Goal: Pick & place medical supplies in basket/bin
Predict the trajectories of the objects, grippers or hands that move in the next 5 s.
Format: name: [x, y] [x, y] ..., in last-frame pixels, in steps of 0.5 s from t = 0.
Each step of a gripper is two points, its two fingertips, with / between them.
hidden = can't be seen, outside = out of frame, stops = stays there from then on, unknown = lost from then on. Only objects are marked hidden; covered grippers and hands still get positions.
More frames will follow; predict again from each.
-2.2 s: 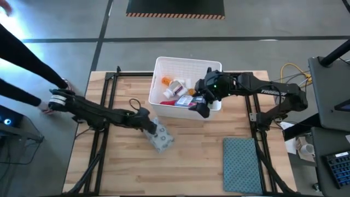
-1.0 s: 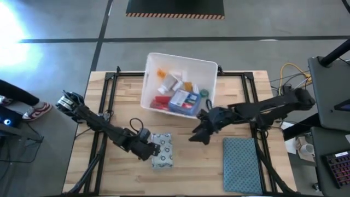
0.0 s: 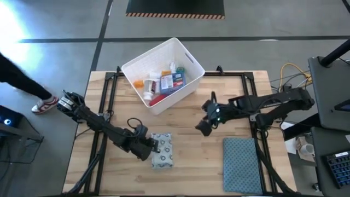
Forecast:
patterned gauze packet: [162, 150] [165, 151] [167, 149] [169, 148] [172, 146] [175, 144] [177, 136] [178, 136] [179, 137] [184, 132] [190, 88]
robot's left gripper: [149, 141]/[154, 142] [154, 153]/[159, 154] [163, 153]/[167, 154] [164, 150]/[169, 151] [165, 148]/[170, 149] [167, 148]/[172, 149] [168, 148]/[172, 150] [166, 145]/[170, 147] [168, 143]/[173, 145] [161, 144]/[166, 146] [154, 151]/[159, 152]
robot's right gripper: [196, 127]/[203, 119] [183, 142]/[189, 138] [178, 151]/[184, 146] [176, 157]/[181, 151] [174, 156]/[176, 148] [175, 154]/[180, 148] [177, 142]/[184, 137] [175, 134]/[183, 131] [175, 134]/[184, 128] [184, 134]/[189, 130] [183, 97]/[186, 92]

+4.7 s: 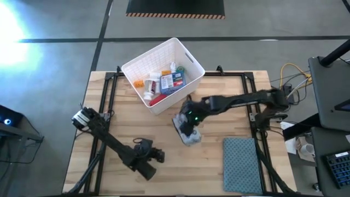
patterned gauze packet: [186, 129] [192, 61] [184, 69] [180, 77] [182, 89] [188, 96] stops
white plastic basket: [163, 76] [163, 76] [163, 76] [164, 77] [174, 84] [182, 96] stops
robot's left gripper: [157, 149]/[162, 150] [155, 151]/[160, 151] [159, 149]/[164, 150] [158, 147]/[163, 147] [158, 147]/[163, 148] [158, 146]/[163, 148] [160, 137]/[165, 140] [158, 130]/[159, 133] [148, 115]/[149, 121] [143, 103]/[142, 109] [135, 110]/[132, 115]
robot's right gripper: [183, 130]/[186, 127] [186, 63]/[190, 60] [176, 65]/[182, 59] [183, 83]/[188, 76] [185, 100]/[190, 92] [185, 106]/[190, 96] [202, 100]/[205, 89] [235, 95]/[240, 86] [236, 120]/[232, 111] [230, 117]/[227, 109] [229, 119]/[226, 112]

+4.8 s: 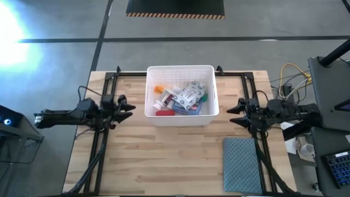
robot's left gripper: [138, 108]/[136, 113] [138, 113]/[137, 117] [140, 114]/[139, 119] [143, 117]/[142, 121] [144, 119]/[144, 123] [144, 120]/[144, 124] [138, 113]/[137, 118] [139, 115]/[138, 119] [140, 116]/[139, 120] [142, 118]/[142, 123] [143, 120]/[143, 125]
robot's right gripper: [229, 119]/[226, 112] [225, 123]/[223, 116] [223, 124]/[221, 116] [221, 121]/[221, 112] stops

